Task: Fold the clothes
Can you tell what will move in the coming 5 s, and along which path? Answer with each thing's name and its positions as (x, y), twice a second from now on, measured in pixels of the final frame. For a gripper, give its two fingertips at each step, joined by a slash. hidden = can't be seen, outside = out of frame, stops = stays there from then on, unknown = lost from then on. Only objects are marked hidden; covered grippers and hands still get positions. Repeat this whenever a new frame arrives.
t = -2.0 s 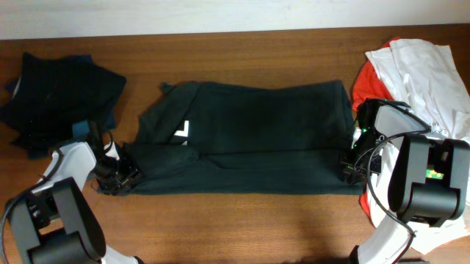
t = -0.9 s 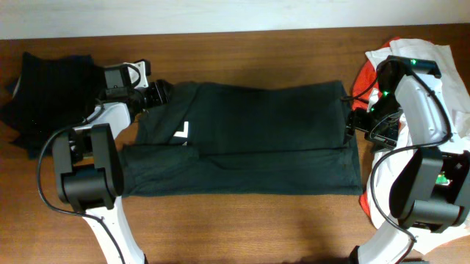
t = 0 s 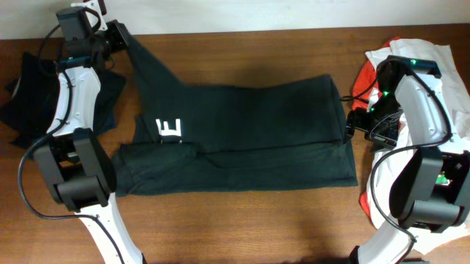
dark green T-shirt: (236, 135) (238, 137) (239, 139) (240, 139) (240, 140) (239, 148) (235, 161) (234, 165) stops
robot's left gripper: (123, 28)/(127, 26) (136, 59)/(152, 54) (160, 71)/(160, 71) (166, 88)/(166, 88) (164, 88)/(164, 88) (139, 103)/(139, 103) (134, 163)/(134, 163) (130, 165)/(138, 163) (125, 159)/(143, 154) (140, 171)/(158, 164) (136, 215)/(158, 204)
robot's right gripper: (345, 143)/(370, 151) (344, 140)/(370, 149) (344, 129)/(368, 137) (322, 66)/(342, 69) (326, 83)/(326, 83) (366, 111)/(366, 111) (363, 144)/(364, 144) (356, 159)/(372, 162) (364, 155)/(380, 160) stops

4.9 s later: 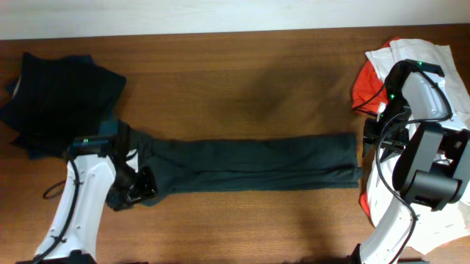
robot's left gripper: (136, 206)/(156, 199) (149, 209)/(162, 198) (143, 207)/(156, 193) (152, 175)/(152, 175) (164, 161)/(165, 160) (158, 164)/(165, 161) (153, 151)/(164, 147) (164, 137)/(164, 137) (194, 169)/(197, 169) (197, 172)/(216, 176) (154, 147)/(179, 145)

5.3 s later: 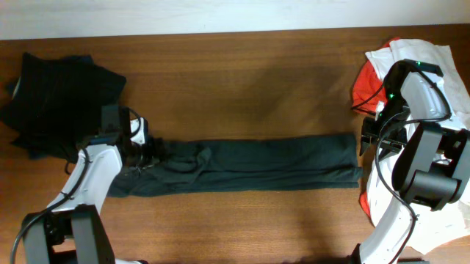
dark green T-shirt: (234, 165) (231, 165) (229, 165) (219, 164) (212, 163) (209, 164) (209, 164) (204, 163) (192, 158) (194, 155) (205, 155)
robot's left gripper: (145, 164)/(168, 156) (122, 167)/(144, 153) (121, 161)/(145, 146) (119, 163)/(143, 148) (119, 163)/(143, 148) (116, 167)/(142, 151) (118, 163)/(145, 156) (143, 171)/(152, 169) (92, 149)/(93, 148) (196, 138)/(197, 138) (210, 141)/(228, 143)
robot's right gripper: (360, 155)/(377, 160) (351, 153)/(368, 157) (343, 172)/(345, 173) (339, 137)/(340, 137) (260, 161)/(260, 161) (255, 162)/(276, 154) (284, 149)/(311, 146) (283, 148)/(311, 145) (325, 137)/(353, 139) stops

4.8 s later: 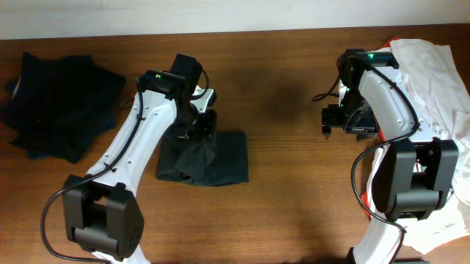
dark green T-shirt: (203, 157) (206, 155) (212, 156) (224, 158) (224, 157) (224, 155) (227, 154) (227, 152) (170, 134) (74, 107) (48, 102)
robot's left gripper: (210, 139)/(212, 140) (184, 127)/(202, 124) (164, 143)/(181, 139) (173, 171)/(185, 168) (170, 132)/(185, 129) (167, 134)/(184, 130) (183, 111)/(208, 114) (230, 134)/(239, 137) (152, 75)/(152, 75) (49, 71)/(50, 71) outside/(12, 62)
robot's right gripper: (328, 138)/(357, 140) (301, 138)/(327, 140) (233, 174)/(249, 170) (269, 135)/(281, 135) (217, 170)/(221, 169) (221, 182)/(232, 179) (275, 148)/(294, 146) (284, 151)/(303, 149) (319, 145)/(340, 145) (328, 144)/(349, 146) (328, 146)/(350, 147)

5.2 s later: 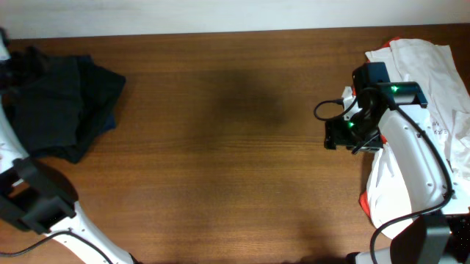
robot's left gripper: (23, 74)/(54, 59) (136, 113)/(171, 109) (112, 166)/(153, 160) (91, 185)/(138, 178) (92, 185)/(139, 178) (92, 185)/(139, 178) (92, 185)/(139, 178) (109, 182)/(150, 176) (117, 170)/(156, 166) stops
robot's right gripper: (326, 145)/(351, 147) (316, 162)/(352, 166) (339, 160)/(381, 163) (345, 171)/(388, 174) (342, 166)/(385, 163) (328, 161)/(366, 158) stops

